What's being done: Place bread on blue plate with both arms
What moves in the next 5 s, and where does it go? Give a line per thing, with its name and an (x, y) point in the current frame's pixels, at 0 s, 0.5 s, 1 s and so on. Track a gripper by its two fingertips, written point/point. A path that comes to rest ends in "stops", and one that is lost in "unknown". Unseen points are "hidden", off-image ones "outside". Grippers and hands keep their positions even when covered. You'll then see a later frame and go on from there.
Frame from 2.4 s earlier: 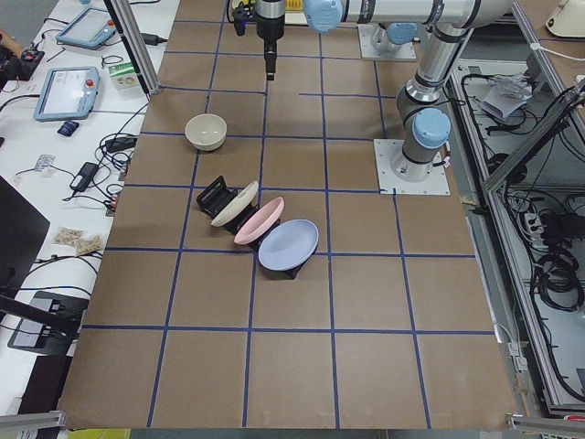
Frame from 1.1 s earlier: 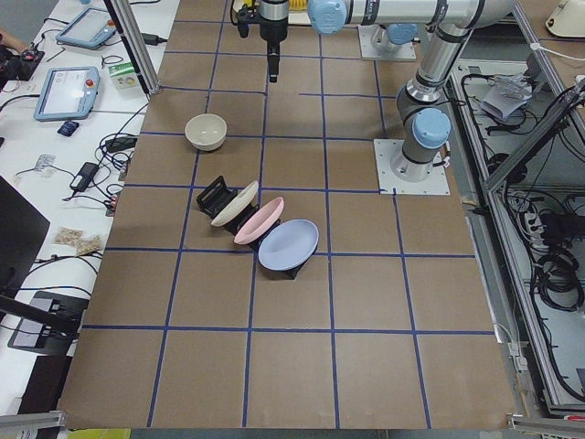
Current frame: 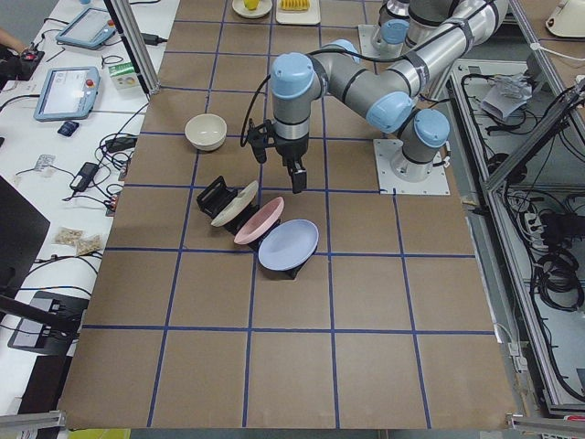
blue plate: (288, 245) (288, 245) (288, 245) (288, 245) (288, 245) (288, 245) (289, 245) (294, 245) (297, 242) (309, 216) (301, 175)
robot's left gripper: (296, 190)/(286, 165) (313, 241)/(301, 212) (316, 282)/(305, 253) (302, 277)/(294, 249) (301, 278)/(294, 253) (300, 275)/(295, 259) (297, 269)/(296, 267) (297, 268)/(297, 268) (300, 263)/(300, 263) (313, 243)/(313, 243) (306, 200)/(306, 200)
robot's right gripper: outside outside outside outside outside (290, 8)/outside (291, 11)/(292, 1) (291, 11)/(293, 3) (292, 4)/(292, 1) outside outside

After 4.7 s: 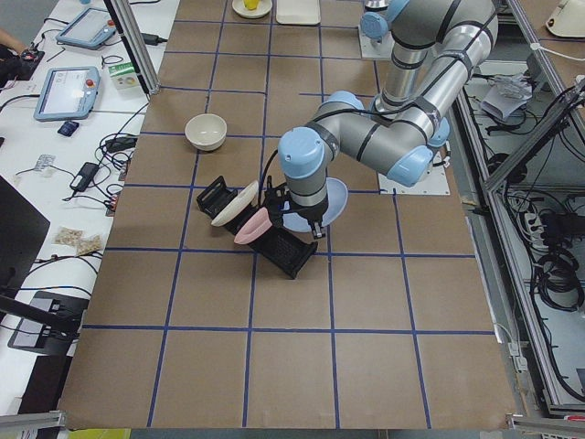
blue plate: (314, 204) (289, 151) (274, 124) (261, 100) (255, 86) (260, 86) (265, 89) (271, 92) stops
yellow ridged bread: hidden hidden hidden hidden hidden (286, 4) (280, 16) (275, 29) (273, 43) (274, 60) (273, 75)
robot's left gripper: (316, 225)/(316, 225) (289, 176)/(289, 176) (257, 138)/(257, 138) (251, 117)/(251, 117) (254, 105)/(254, 105) (264, 103)/(264, 103) (272, 106)/(272, 106) (277, 110)/(275, 105) (269, 125)/(264, 105) (272, 124)/(268, 106) (279, 93)/(277, 76)
robot's right gripper: outside outside outside outside outside (277, 4)/(278, 3) (273, 18)/(274, 17) (270, 34)/(271, 32) (271, 51)/(271, 50) (272, 70)/(272, 68) (271, 83)/(271, 82)

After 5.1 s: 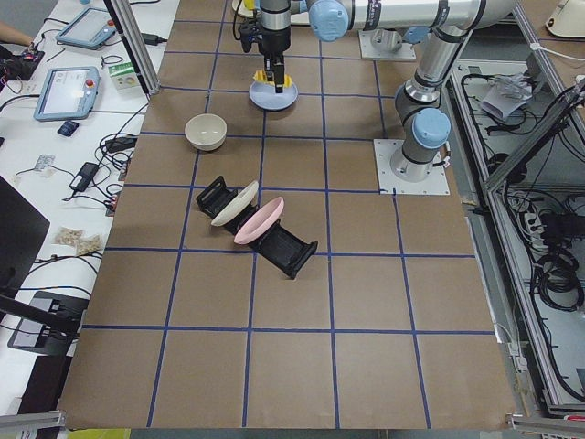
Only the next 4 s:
yellow ridged bread: (272, 79) (273, 86) (273, 91) stops
robot's left gripper: (278, 88)/(277, 71) (272, 82)/(273, 64) (275, 80)/(276, 61) (273, 82)/(274, 65) (273, 80)/(273, 61) (274, 79)/(274, 59) stops
robot's right gripper: (270, 86)/(271, 84) (270, 91)/(270, 89) (270, 94)/(271, 86) (266, 82)/(267, 69) (266, 41)/(268, 29) (279, 11)/outside outside outside outside

